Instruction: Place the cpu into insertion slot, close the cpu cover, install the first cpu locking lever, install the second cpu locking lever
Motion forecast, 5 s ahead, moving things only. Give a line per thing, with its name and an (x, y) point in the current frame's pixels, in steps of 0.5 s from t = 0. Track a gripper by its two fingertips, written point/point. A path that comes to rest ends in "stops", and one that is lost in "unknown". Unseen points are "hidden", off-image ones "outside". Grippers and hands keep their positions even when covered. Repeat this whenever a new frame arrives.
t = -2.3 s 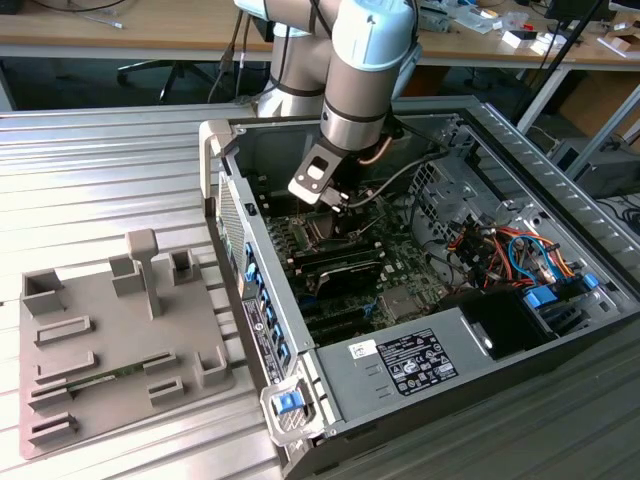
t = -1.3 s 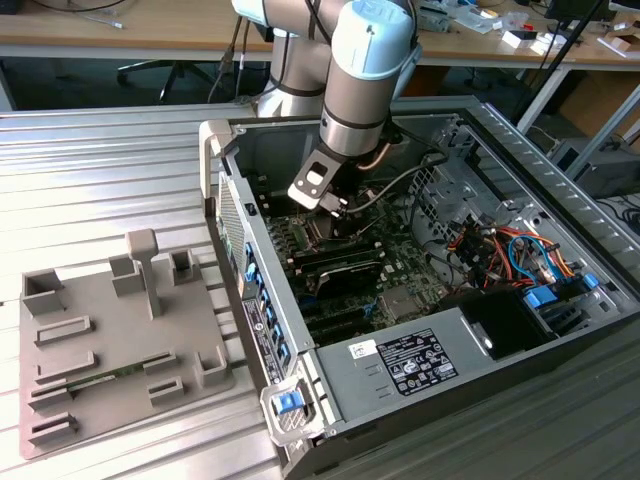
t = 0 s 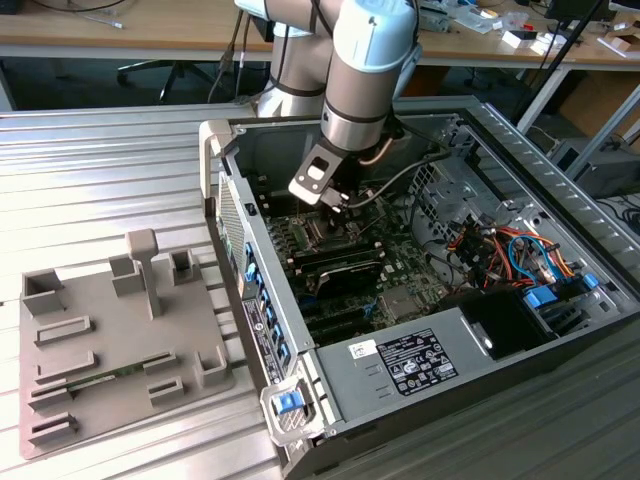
gripper: (336, 225)/(329, 214) (332, 220)/(332, 220) (337, 214)/(337, 213) (338, 213)/(338, 213) (343, 208)/(343, 208) (343, 208)/(343, 207) (343, 208)/(343, 207) (345, 207)/(345, 207) (352, 204)/(351, 204) (359, 201)/(359, 201) (365, 198)/(365, 198)

